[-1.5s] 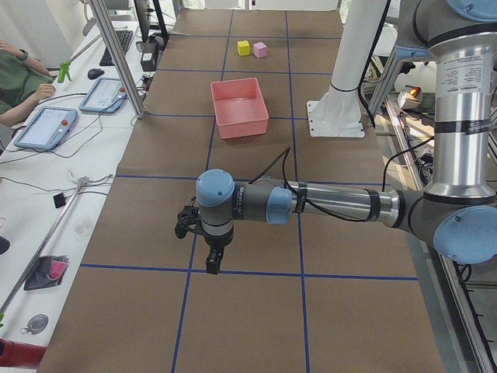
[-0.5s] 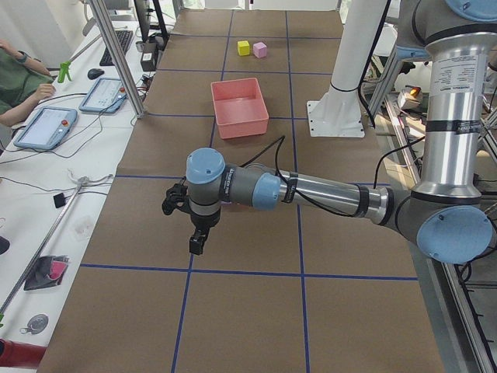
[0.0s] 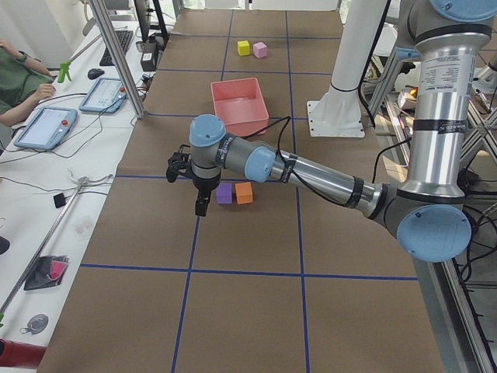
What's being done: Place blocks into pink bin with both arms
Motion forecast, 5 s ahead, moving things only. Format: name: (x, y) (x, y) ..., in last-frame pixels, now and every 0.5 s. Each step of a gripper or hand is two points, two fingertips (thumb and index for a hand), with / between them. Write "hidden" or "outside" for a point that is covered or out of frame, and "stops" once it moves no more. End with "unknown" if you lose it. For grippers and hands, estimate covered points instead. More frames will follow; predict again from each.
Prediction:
orange block: (244, 193) (244, 193) (244, 193) (244, 193) (244, 193) (244, 193) (244, 192) (244, 192) (244, 181) (243, 159) (242, 130)
robot's left gripper: (203, 214)/(210, 191) (220, 191)/(218, 170) (233, 186)/(231, 168) (236, 194)/(235, 176) (238, 197)/(238, 179) (242, 197)/(241, 180) (245, 200)/(244, 183) (244, 199)/(244, 185) (244, 190)/(244, 178) (242, 163)/(241, 152) (235, 124)/(233, 114)
robot's right gripper: (252, 3)/outside (251, 4)/outside (251, 5)/outside (251, 5)/(251, 0) (251, 5)/(252, 0) (251, 6)/(252, 1) (251, 6)/(252, 1) (251, 6)/(251, 1) (250, 5)/(251, 0) (248, 5)/(249, 0) (247, 11)/(246, 6)

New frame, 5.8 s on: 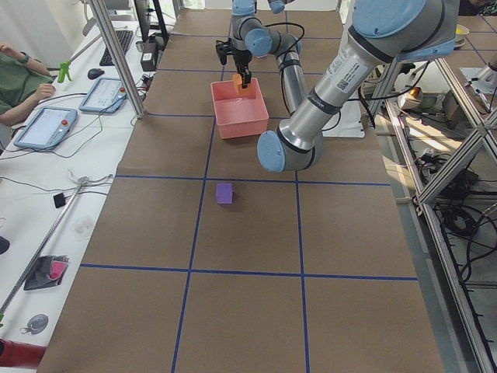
orange block: (241, 84) (243, 80) (244, 83) (245, 86) (242, 105) (244, 105) stops
pink block: hidden (260, 50) hidden hidden hidden hidden hidden hidden hidden (241, 45) (242, 52)
human hand on the left: (1, 49)/(0, 44) (1, 50)/(0, 45) (1, 49)/(0, 45) (1, 49)/(0, 44) (1, 48)/(0, 44) (1, 46)/(0, 40) (2, 43)/(0, 36) (2, 42)/(0, 35) (2, 41)/(0, 33) (2, 39)/(0, 31) (3, 34)/(0, 27)
robot's left gripper: (244, 88)/(241, 79) (246, 84)/(242, 76) (247, 87)/(243, 79) (247, 89)/(243, 81) (245, 92)/(240, 81) (244, 91)/(238, 79) (242, 92)/(238, 79) (234, 121)/(236, 108) (228, 157)/(232, 142) (224, 178)/(227, 162) (218, 193)/(222, 177)
robot's right gripper: (252, 37)/(249, 31) (257, 45)/(252, 39) (262, 48)/(256, 42) (264, 50)/(258, 44) (264, 51)/(258, 45) (262, 48)/(258, 45) (257, 36)/(254, 34) (246, 23)/(244, 22) (238, 30)/(238, 28) (242, 47)/(242, 44) (244, 57)/(244, 53)

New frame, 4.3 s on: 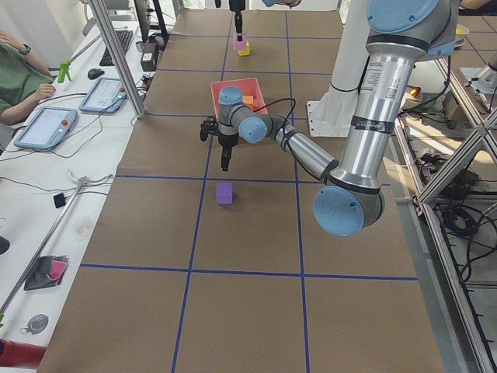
purple block: (224, 194) (224, 194) (224, 194) (224, 194) (224, 194) (224, 194) (224, 194) (224, 194) (224, 194) (228, 190) (227, 174)
pink block: (240, 43) (242, 50) (243, 57) (245, 61) (245, 61) (245, 61) (246, 63) (246, 65) (246, 67) (235, 84) (226, 97)
human hand on the left: (2, 40)/(0, 33) (3, 36)/(0, 29) (3, 31)/(0, 25) (3, 27)/(0, 21) (3, 26)/(0, 18) (4, 24)/(0, 16) (5, 26)/(0, 19) (6, 31)/(0, 25) (7, 35)/(1, 31) (5, 40)/(0, 35) (3, 44)/(0, 39)
robot's left gripper: (225, 171)/(229, 155) (220, 187)/(225, 171) (216, 197)/(221, 181) (216, 198)/(220, 182) (215, 200)/(219, 183) (217, 199)/(219, 182) (217, 198)/(219, 181) (220, 199)/(222, 183) (221, 198)/(222, 187) (226, 195)/(227, 184) (223, 185)/(223, 174)
robot's right gripper: (241, 42)/(241, 39) (244, 54)/(244, 50) (245, 60)/(245, 56) (245, 61)/(245, 57) (246, 61)/(245, 57) (246, 61)/(246, 57) (246, 61)/(246, 56) (246, 62)/(246, 57) (247, 67)/(247, 62) (244, 71)/(244, 65) (243, 70)/(243, 63)

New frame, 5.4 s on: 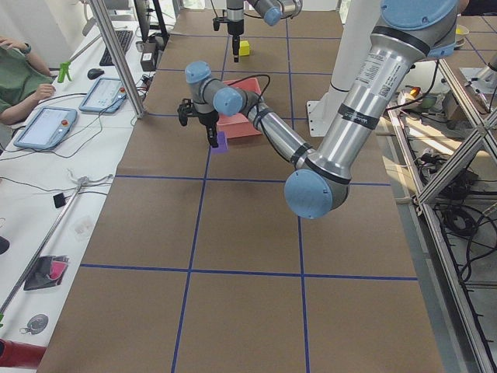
purple block: (219, 142) (231, 100) (235, 89) (234, 94) (234, 98) (234, 98) (234, 98) (233, 106) (232, 116) (230, 117) (229, 118)
robot's left gripper: (216, 147)/(216, 138) (226, 96)/(224, 87) (237, 93)/(234, 85) (233, 100)/(231, 92) (232, 101)/(230, 94) (232, 102)/(230, 94) (232, 102)/(229, 94) (232, 102)/(230, 95) (234, 105)/(230, 93) stops
robot's right gripper: (237, 63)/(237, 55) (230, 44)/(229, 36) (232, 31)/(228, 23) (235, 33)/(231, 25) (238, 38)/(234, 31) (245, 44)/(241, 36) (248, 47)/(243, 39) (246, 49)/(242, 41) (245, 50)/(241, 43) (243, 47)/(240, 43) (236, 33)/(234, 29)

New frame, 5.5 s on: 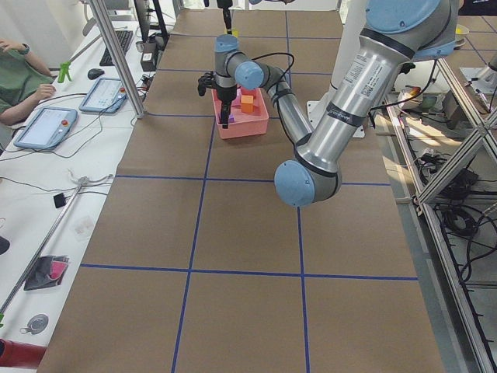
yellow block: (231, 34) (238, 64) hidden hidden hidden hidden hidden (240, 115) stops
robot's left gripper: (226, 128)/(229, 114) (219, 156)/(224, 140) (217, 164)/(223, 147) (217, 165)/(223, 148) (217, 166)/(223, 149) (213, 174)/(219, 156) (208, 197)/(218, 178) (220, 227)/(226, 204) (222, 271)/(229, 243) (223, 278)/(231, 250) (223, 278)/(230, 250)
robot's right gripper: (231, 36)/(230, 32) (236, 64)/(238, 60) (244, 86)/(245, 81) (243, 88)/(246, 82) (241, 85)/(243, 77) (229, 44)/(229, 37) (235, 15)/(231, 7) (240, 4)/outside (246, 4)/outside (250, 4)/outside (252, 4)/outside

